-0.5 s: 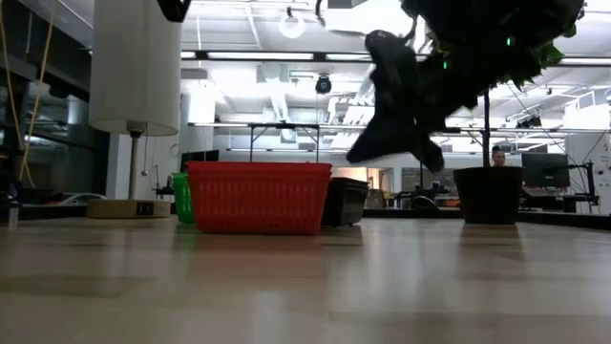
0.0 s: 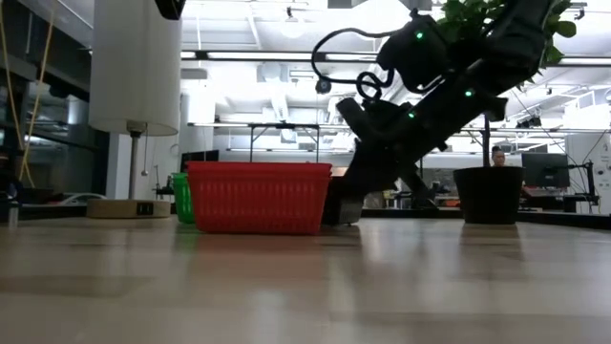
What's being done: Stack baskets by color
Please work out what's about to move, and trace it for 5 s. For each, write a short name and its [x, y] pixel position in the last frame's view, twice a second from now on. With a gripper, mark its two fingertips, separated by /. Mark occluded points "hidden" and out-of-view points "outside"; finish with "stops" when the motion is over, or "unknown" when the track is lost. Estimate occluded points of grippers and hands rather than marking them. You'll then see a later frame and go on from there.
black plastic basket: [323, 202] [318, 202] [312, 202] stops
robot's left gripper: outside outside outside outside outside [131, 8]/[131, 8] [143, 45]/[143, 45] [146, 72]/[146, 72] stops
robot's right gripper: [335, 199]/[335, 199] [335, 192]/[335, 192] [344, 30]/[344, 30] outside outside outside outside outside [478, 12]/[478, 12] [484, 120]/[484, 120] [483, 130]/[483, 130]

